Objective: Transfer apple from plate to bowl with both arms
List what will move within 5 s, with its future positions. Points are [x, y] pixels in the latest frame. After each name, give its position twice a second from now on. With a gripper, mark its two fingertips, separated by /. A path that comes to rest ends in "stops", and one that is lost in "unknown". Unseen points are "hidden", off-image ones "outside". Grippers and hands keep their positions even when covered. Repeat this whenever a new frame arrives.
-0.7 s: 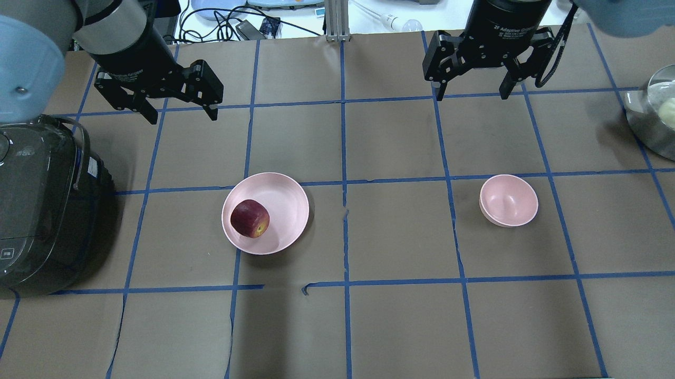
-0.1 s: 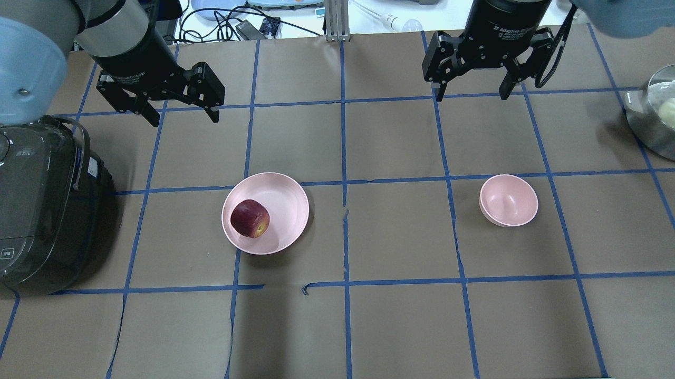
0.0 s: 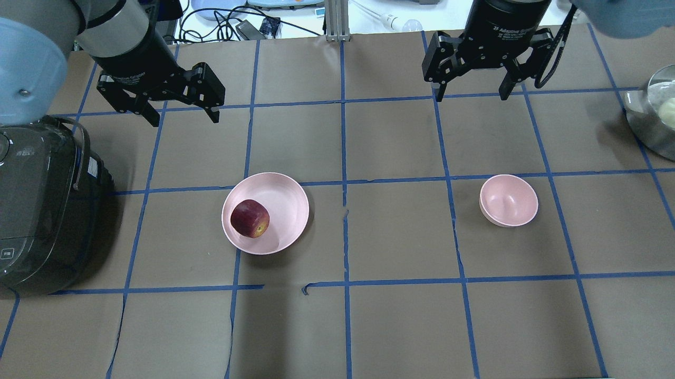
red apple: [250, 218] [250, 218] [250, 218] [250, 218] [250, 218] [250, 218] [250, 218] [251, 219] [251, 221] [252, 212] [264, 194]
small pink bowl: [508, 201] [508, 201] [508, 201] [508, 201] [508, 201] [508, 201] [508, 201] [508, 201] [508, 201] [498, 197] [451, 201]
robot's left gripper: [160, 123]/[215, 118] [162, 123]/[216, 119] [164, 123]/[218, 119] [165, 123]/[219, 118] [164, 123]/[218, 118] [190, 148]/[237, 150] [223, 192]/[259, 202] [242, 207]/[275, 217] [246, 211]/[276, 221] [249, 206]/[273, 214] [253, 184]/[280, 188]
robot's right gripper: [440, 97]/[499, 96] [439, 96]/[498, 96] [439, 96]/[498, 96] [440, 96]/[499, 96] [440, 96]/[499, 96] [459, 104]/[516, 104] [504, 148]/[553, 148] [521, 201]/[557, 200] [519, 219]/[542, 218] [527, 208]/[529, 208] [468, 198]/[469, 198]

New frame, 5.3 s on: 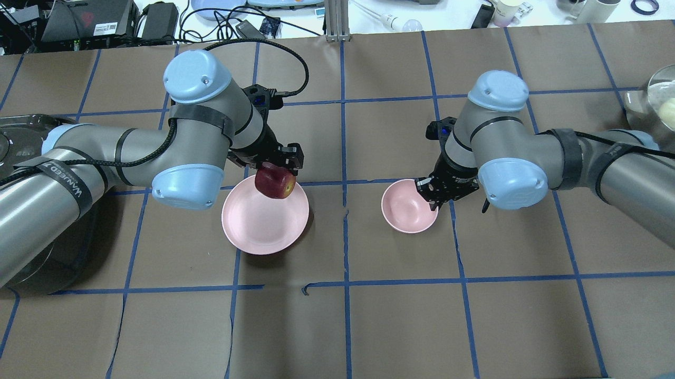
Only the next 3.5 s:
red apple: [275, 180] [306, 182] [335, 181] [379, 193] [396, 200] [406, 211] stops
robot's left gripper: [266, 172]/[295, 172] [293, 175]/[323, 171] [322, 177]/[351, 167] [367, 189]/[396, 178] [385, 196]/[412, 184] [384, 197]/[416, 182] [359, 165]/[398, 150] [283, 134]/[326, 123]
robot's right gripper: [433, 207]/[435, 207] [416, 202]/[437, 201] [434, 155]/[481, 151] [457, 115]/[516, 110] [458, 104]/[517, 98] stops

